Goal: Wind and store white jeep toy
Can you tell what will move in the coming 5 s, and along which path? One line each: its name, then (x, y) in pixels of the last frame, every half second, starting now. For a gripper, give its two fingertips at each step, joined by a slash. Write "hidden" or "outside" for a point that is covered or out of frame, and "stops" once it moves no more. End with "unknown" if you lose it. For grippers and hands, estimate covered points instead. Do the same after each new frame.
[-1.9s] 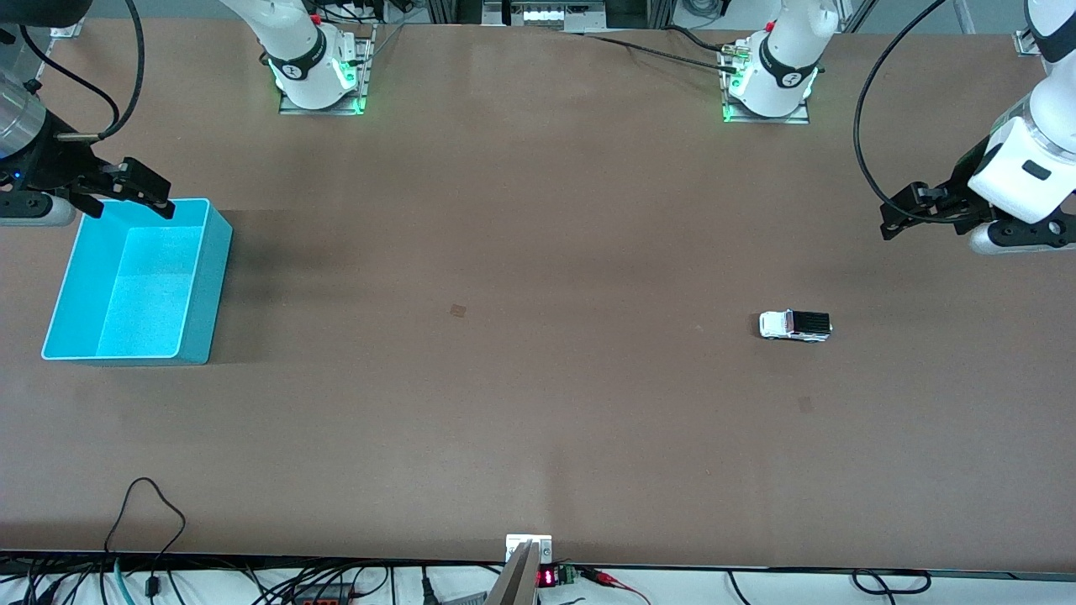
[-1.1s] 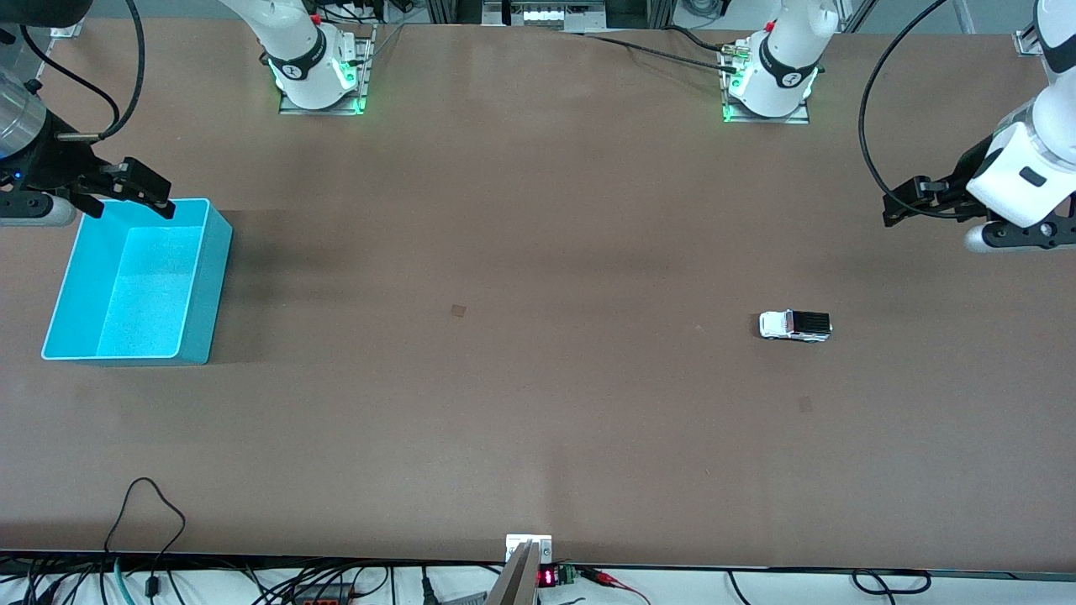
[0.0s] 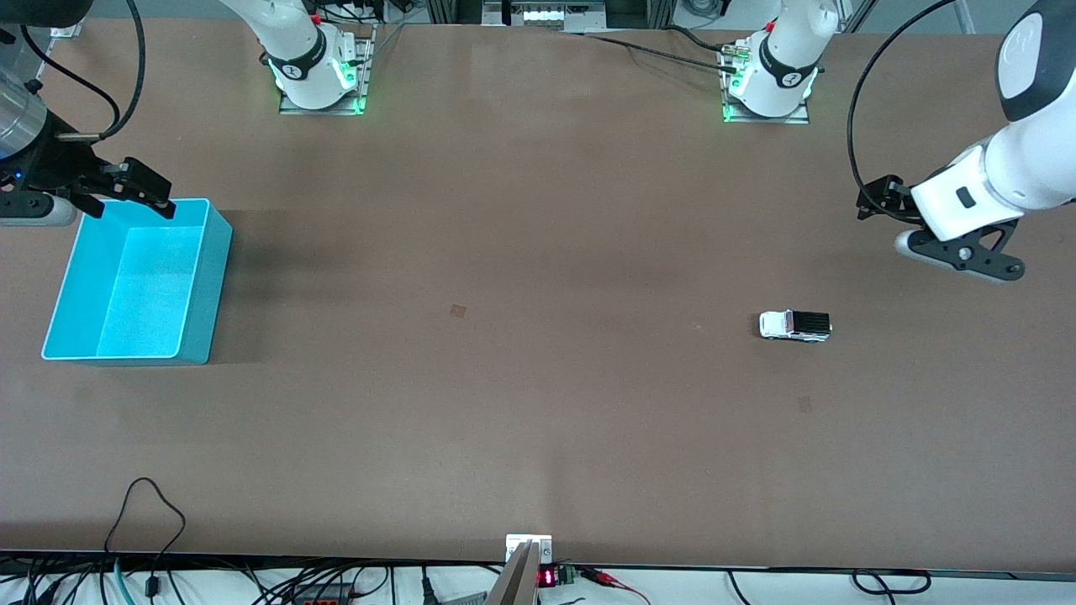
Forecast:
white toy jeep: (795, 326) (795, 326) (795, 326) (795, 326) (795, 326) (795, 324) (806, 324) (853, 325) (890, 327) (894, 326) (864, 325)
robot's left gripper: (864, 213)/(925, 231) (855, 233)/(899, 273) (840, 277)/(860, 324) (816, 298)/(823, 342) (806, 299)/(812, 340) (801, 312)/(804, 334) (805, 312)/(807, 334) (860, 313)/(862, 335) (905, 316)/(907, 338) (905, 302)/(907, 342) (942, 282)/(949, 330)

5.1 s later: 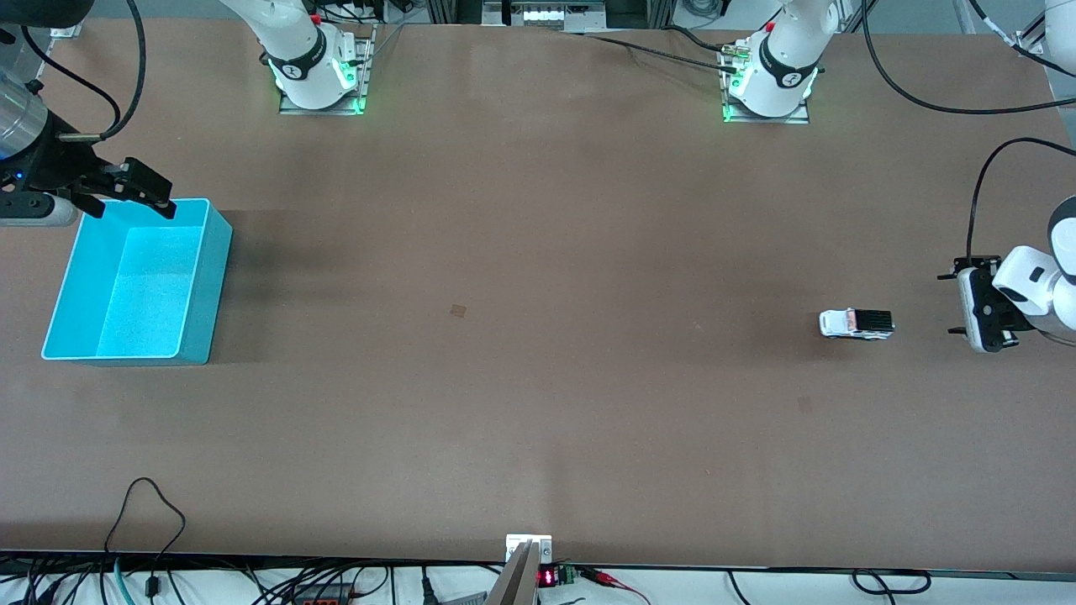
white toy jeep: (856, 324) (776, 319) (660, 313) (545, 306) (435, 299) (339, 293) (273, 289) (256, 289) stops
robot's left gripper: (943, 278)/(953, 326) (932, 264)/(962, 311) (895, 243)/(955, 270) (879, 241)/(943, 241) (868, 243)/(932, 243) (851, 241)/(915, 244) (852, 241)/(916, 244) (867, 246)/(934, 247) (860, 249)/(928, 252) (857, 248)/(925, 251) (851, 250)/(919, 254)
robot's right gripper: (111, 217)/(175, 217) (111, 217)/(175, 217) (111, 217)/(175, 217) (111, 217)/(175, 217) (111, 217)/(175, 217) (111, 217)/(175, 217) (111, 217)/(175, 217) (111, 217)/(175, 217) (128, 237)/(189, 226) (150, 267)/(189, 227) (207, 309)/(225, 263)

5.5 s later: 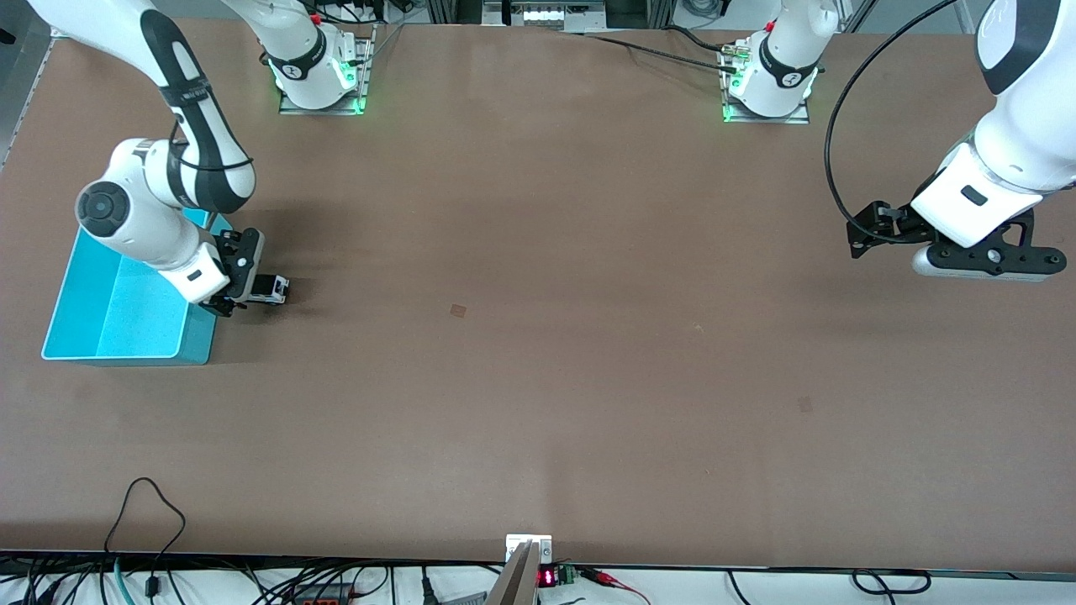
white toy jeep: (256, 289) (256, 289) (254, 291) (233, 308) (213, 318) (167, 309) (139, 292) (148, 275) (161, 267) stops
robot's right gripper: (245, 307)/(257, 265) (251, 314)/(262, 274) (254, 303)/(260, 282) (241, 316)/(248, 294) (206, 341)/(217, 316) (155, 314)/(177, 296) (126, 293)/(152, 287) (142, 279)/(166, 277) (155, 269)/(178, 268) (130, 279)/(174, 275) (101, 292)/(154, 279)

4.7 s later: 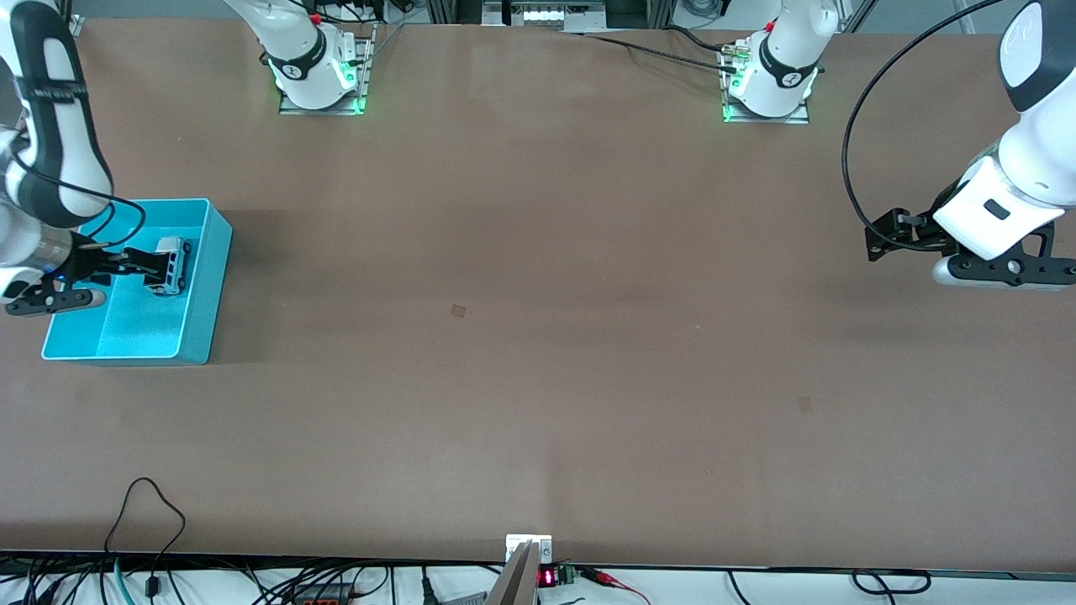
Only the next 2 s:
robot's right gripper: (116, 283)/(163, 276) (101, 292)/(156, 279) (121, 282)/(177, 273) (131, 247)/(190, 240) (126, 208)/(188, 206)

